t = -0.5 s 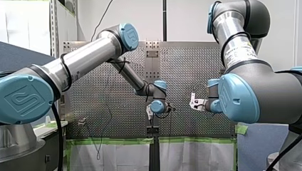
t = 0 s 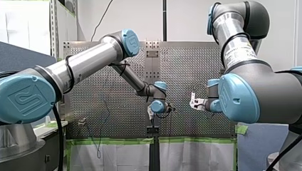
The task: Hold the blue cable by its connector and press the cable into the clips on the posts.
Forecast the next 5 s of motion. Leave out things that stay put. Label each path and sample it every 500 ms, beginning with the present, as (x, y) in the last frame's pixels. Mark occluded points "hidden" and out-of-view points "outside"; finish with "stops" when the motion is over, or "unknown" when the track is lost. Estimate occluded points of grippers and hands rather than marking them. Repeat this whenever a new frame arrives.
robot's left gripper: (169, 108) (167, 107) (165, 107) (162, 110) (164, 101) (168, 106) (173, 107) (173, 107) stops

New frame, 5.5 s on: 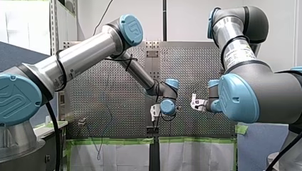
robot's left gripper: (173, 111) (169, 102) (165, 93) (163, 84) (159, 76) (155, 73) (147, 73) (140, 91) (133, 99) stops
robot's right gripper: (199, 106) (199, 106) (200, 106) (200, 106) (200, 107) (200, 107) (202, 102) (206, 91) (207, 81) stops

